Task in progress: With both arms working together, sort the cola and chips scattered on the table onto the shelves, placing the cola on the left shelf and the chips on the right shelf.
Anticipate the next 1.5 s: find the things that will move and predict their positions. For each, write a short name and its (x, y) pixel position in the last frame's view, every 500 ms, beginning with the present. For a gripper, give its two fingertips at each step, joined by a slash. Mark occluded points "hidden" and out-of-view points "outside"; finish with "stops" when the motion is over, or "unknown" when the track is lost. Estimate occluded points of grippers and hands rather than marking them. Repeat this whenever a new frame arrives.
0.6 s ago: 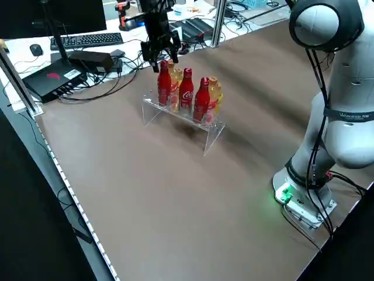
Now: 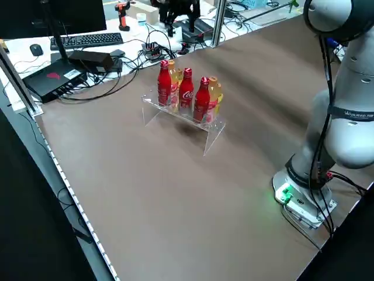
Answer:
robot's left gripper: (191, 31)/(172, 35) (203, 23)/(183, 26) (215, 21)/(196, 20) outside/(202, 0)

